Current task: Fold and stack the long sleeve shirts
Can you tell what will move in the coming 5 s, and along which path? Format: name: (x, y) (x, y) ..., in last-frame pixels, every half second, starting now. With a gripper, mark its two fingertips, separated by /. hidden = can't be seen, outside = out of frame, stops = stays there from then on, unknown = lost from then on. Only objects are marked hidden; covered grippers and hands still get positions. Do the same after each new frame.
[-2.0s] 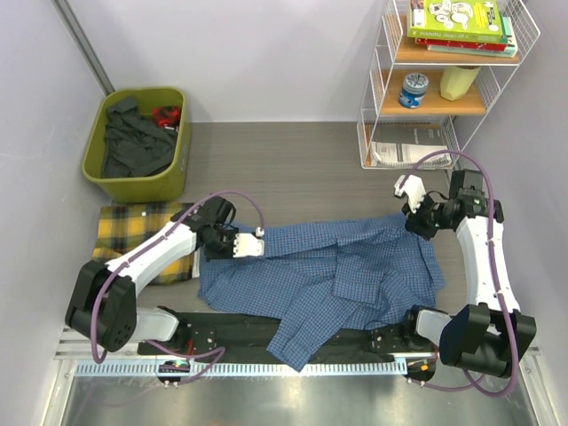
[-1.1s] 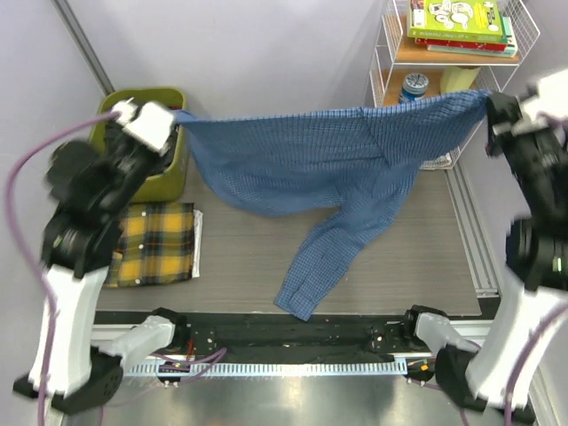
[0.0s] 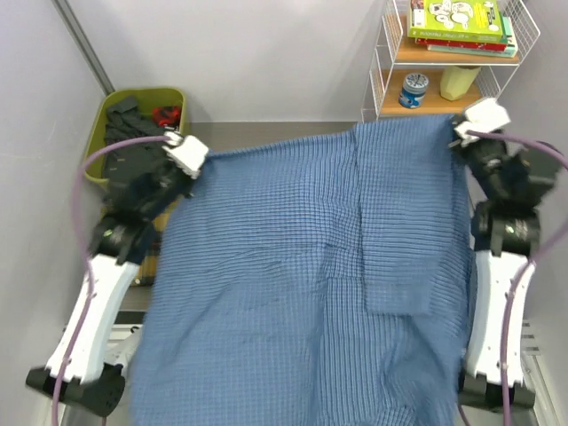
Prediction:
blue checked long sleeve shirt: (313, 282) (309, 269) (299, 262) stops
robot's left gripper: (201, 157)/(202, 157) (233, 183)/(233, 183) (226, 156)/(230, 159) (226, 188)/(236, 209) (230, 247)/(237, 267) (223, 244)/(231, 258) (236, 226)/(244, 242) (294, 213)/(298, 229) (273, 193)/(282, 206) (257, 204)/(268, 218) (242, 200)/(253, 210)
robot's right gripper: (454, 115)/(454, 115) (402, 171)/(402, 171) (389, 157)/(394, 151) (369, 212)/(376, 181) (360, 300)/(353, 277) (374, 297)/(374, 297) (398, 288)/(398, 288) (405, 283)/(405, 257) (377, 236)/(389, 218) (370, 278)/(377, 254) (373, 249)/(373, 248)

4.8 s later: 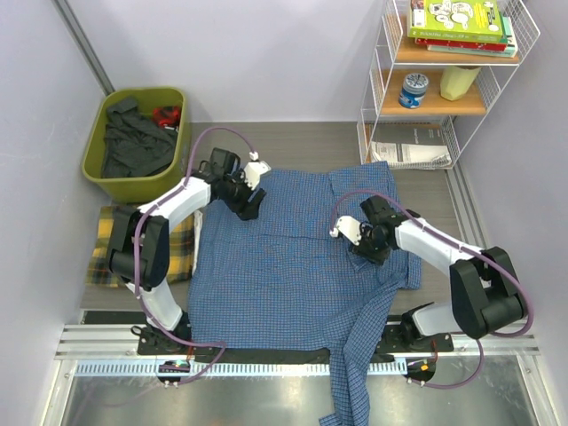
blue checked long sleeve shirt: (300, 262) (300, 262) (301, 257) (300, 255) stops
robot's left gripper: (247, 204)/(258, 217) (243, 190)/(251, 198) (224, 193)/(236, 202) (225, 153)/(236, 167) (225, 161)/(232, 171) (223, 162)/(226, 166) (225, 163)/(225, 164) (216, 149)/(222, 158) (222, 156)/(230, 167) (226, 151)/(232, 162) (230, 163)/(231, 164)
robot's right gripper: (372, 261)/(375, 253) (373, 245)/(374, 245) (365, 211)/(365, 210) (371, 155)/(371, 155) (378, 143)/(378, 143) (382, 135)/(382, 134) (386, 131)/(386, 130) (398, 131)/(399, 130) (396, 137)/(397, 136) stops

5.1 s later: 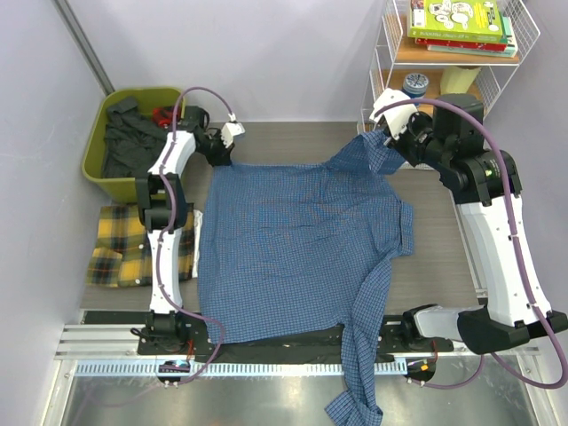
blue checked long sleeve shirt: (302, 251) (301, 254) (302, 266) (304, 271) (304, 272) (304, 272) (304, 271) (307, 261) (311, 251) (312, 245) (312, 245)
robot's left gripper: (231, 163)/(231, 164) (224, 157)/(224, 157) (219, 201)/(219, 201) (220, 232)/(220, 232) (216, 233)/(219, 240) (217, 218)/(223, 224) (213, 215)/(222, 219) (221, 221)/(230, 226) (220, 197)/(227, 202) (229, 190)/(241, 197) (234, 241)/(243, 255)
robot's right gripper: (398, 137)/(398, 137) (409, 147)/(409, 146) (417, 183)/(418, 183) (417, 196)/(417, 195) (393, 200)/(394, 199) (316, 203)/(316, 202) (331, 200)/(341, 176) (386, 225)/(397, 215) (403, 234)/(412, 228) (410, 219)/(422, 208) (368, 283)/(363, 257)

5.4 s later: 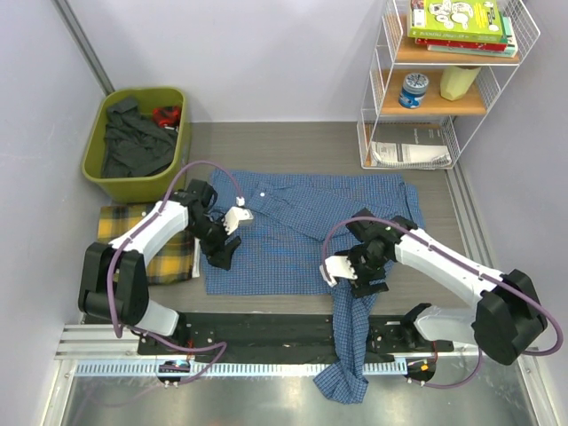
blue checked long sleeve shirt: (312, 245) (312, 245) (313, 245) (314, 244) (315, 244) (317, 244) (322, 234) (320, 221) (318, 215) stops
robot's left gripper: (224, 253)/(230, 268) (220, 256)/(226, 270) (212, 269)/(213, 281) (214, 283)/(213, 299) (215, 286)/(214, 294) (216, 288)/(216, 288) (214, 240)/(214, 240) (219, 217)/(219, 217) (221, 202)/(221, 202) (218, 196)/(218, 196) (196, 191)/(209, 202)
robot's right gripper: (367, 294)/(356, 269) (362, 296)/(349, 282) (362, 283)/(362, 283) (374, 276)/(374, 276) (381, 272)/(381, 272) (394, 266)/(394, 266) (395, 240)/(395, 240) (397, 207)/(397, 207) (394, 179)/(394, 179) (387, 169)/(387, 169) (404, 190)/(418, 178)

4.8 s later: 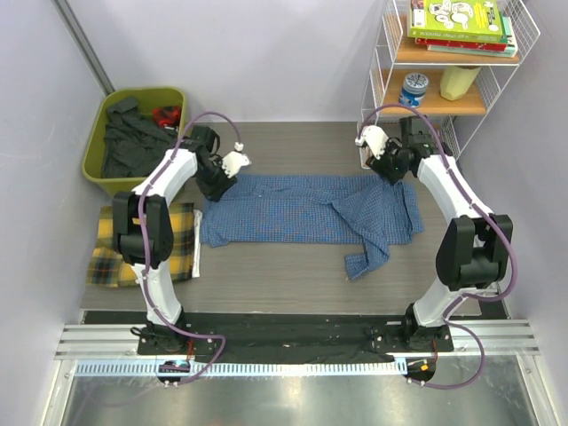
blue checked long sleeve shirt: (317, 213) (317, 213) (319, 215) (346, 219) stops
robot's left gripper: (213, 192)/(218, 200) (202, 204)/(216, 214) (207, 224)/(222, 232) (223, 248)/(230, 252) (241, 252)/(248, 255) (241, 255)/(249, 259) (248, 252)/(252, 254) (235, 248)/(235, 248) (229, 231)/(237, 239) (266, 227)/(276, 241) (293, 232)/(300, 249)
robot's right gripper: (383, 178)/(391, 166) (398, 209)/(408, 201) (403, 234)/(409, 231) (424, 236)/(432, 231) (422, 242)/(430, 238) (423, 247)/(431, 243) (424, 247)/(432, 243) (426, 246)/(434, 243) (424, 243)/(433, 239) (420, 245)/(434, 237) (415, 265)/(426, 260)

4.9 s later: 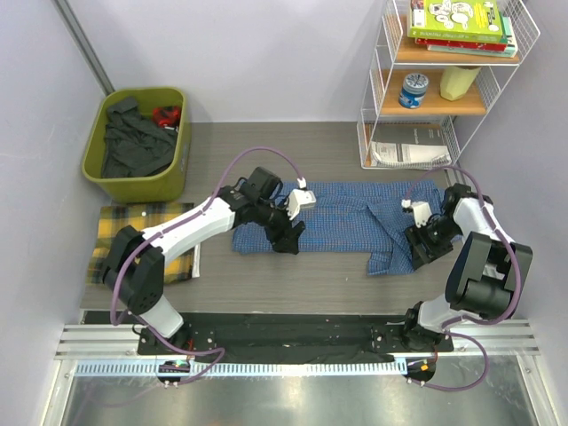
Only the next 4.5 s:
robot's left gripper: (292, 234)/(298, 251) (291, 230)/(299, 246) (285, 228)/(293, 245) (283, 229)/(291, 246) (276, 230)/(285, 246) (264, 226)/(274, 239) (279, 217)/(288, 230) (270, 220)/(280, 233) (269, 219)/(278, 232) (261, 214)/(272, 222)
robot's right gripper: (414, 268)/(426, 262) (421, 257)/(421, 257) (407, 268)/(425, 260) (418, 263)/(418, 263) (385, 219)/(386, 219) (351, 218)/(362, 206) (369, 253)/(380, 246) (361, 253)/(370, 247) (365, 251)/(367, 250) (315, 218)/(316, 217)

